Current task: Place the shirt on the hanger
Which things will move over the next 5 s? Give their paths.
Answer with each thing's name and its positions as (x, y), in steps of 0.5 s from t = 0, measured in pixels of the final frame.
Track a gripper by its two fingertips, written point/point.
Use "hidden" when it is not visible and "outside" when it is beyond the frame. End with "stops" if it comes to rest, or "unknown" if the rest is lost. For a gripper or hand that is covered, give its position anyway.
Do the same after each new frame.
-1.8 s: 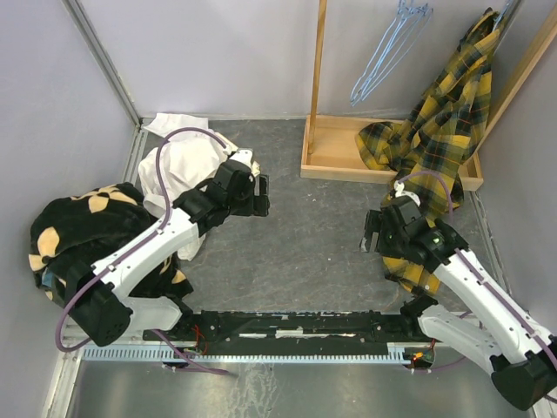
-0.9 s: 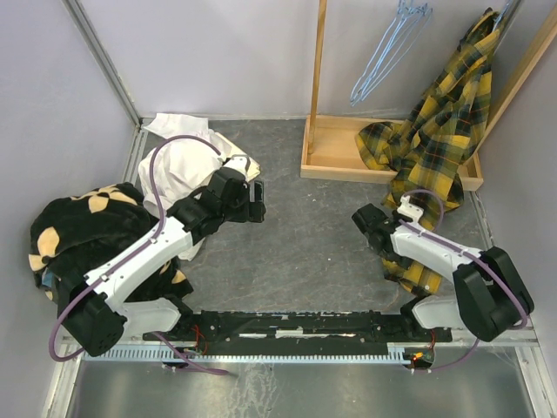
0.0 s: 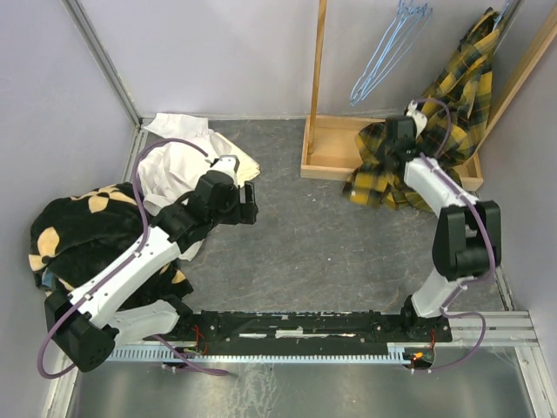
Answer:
yellow plaid shirt: (433, 132) (438, 130) (443, 126) (446, 122) (444, 124) (442, 125) (442, 125) (442, 125) (437, 125) (422, 125) (407, 125)
wooden clothes rack: (402, 131) (402, 131) (402, 131) (402, 131) (402, 131) (402, 131) (402, 131) (402, 131) (396, 128) (381, 130) (370, 133)
bunch of blue wire hangers: (391, 50) (391, 50) (391, 50) (391, 50) (391, 50) (391, 50) (391, 50) (391, 50) (388, 48) (365, 47) (341, 54)
single blue wire hanger: (480, 54) (481, 53) (481, 53) (480, 54) (480, 54) (480, 54) (480, 54) (480, 54) (474, 54) (454, 56) (438, 56)
robot's left gripper: (229, 208)/(256, 209) (221, 211)/(248, 212) (223, 213)/(250, 214) (222, 216)/(249, 218) (223, 218)/(249, 220) (221, 219)/(248, 221) stops
robot's right gripper: (384, 155)/(384, 155) (394, 120)/(404, 125) (377, 131)/(399, 138) (338, 156)/(358, 155) (320, 152)/(334, 151) (300, 163)/(313, 162) (304, 156)/(314, 156) (314, 143)/(324, 143) (303, 158)/(315, 157) (286, 159)/(300, 158) (279, 167)/(296, 161)

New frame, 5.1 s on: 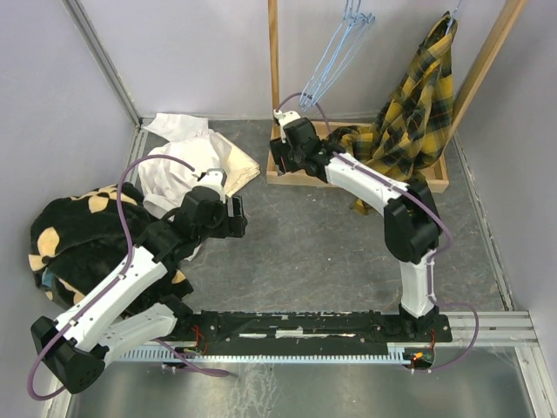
yellow plaid shirt: (406, 125) (403, 131) (403, 129) (404, 127) (404, 126) (404, 126) (404, 126) (400, 118) (397, 109) stops
bunch of blue wire hangers: (339, 55) (351, 53) stops
robot's right gripper: (278, 166)/(296, 159) (301, 231)/(321, 220) (370, 214)/(397, 222) (386, 209)/(410, 221) (379, 206)/(399, 217) (389, 195)/(412, 209) (389, 202)/(390, 202) (358, 156)/(358, 156) (343, 131)/(348, 135) (379, 151)/(397, 163) (364, 130)/(371, 131)

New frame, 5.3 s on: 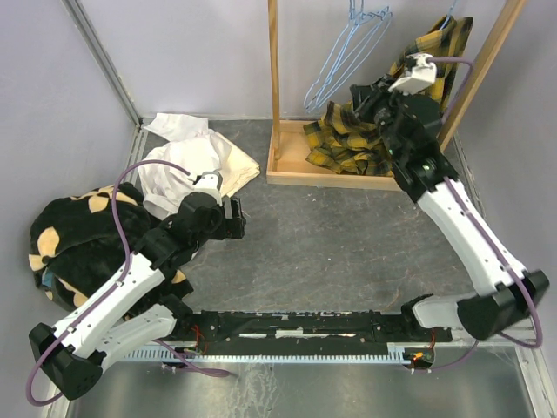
yellow plaid shirt: (398, 108) (399, 109) (403, 109) (408, 110) (408, 114) (409, 112) stops
single blue wire hanger: (438, 46) (437, 47) (441, 47) (446, 48) (443, 53) (441, 54) (447, 50) stops
robot's left gripper: (214, 219)/(243, 220) (214, 219)/(243, 220) (214, 219)/(243, 220) (215, 219)/(244, 220) (216, 220)/(245, 221) (216, 220)/(245, 221) (216, 220)/(245, 221) (216, 220)/(245, 221) (214, 219)/(243, 220) (189, 198)/(221, 194) (177, 206)/(209, 200)
robot's right gripper: (354, 86)/(359, 87) (372, 109)/(372, 109) (438, 121)/(438, 121) (452, 119)/(457, 121) (368, 106)/(381, 104) (347, 129)/(360, 130) (399, 160)/(410, 163) (387, 155)/(402, 158) (351, 166)/(375, 164) (399, 172)/(436, 168) (413, 218)/(449, 221)

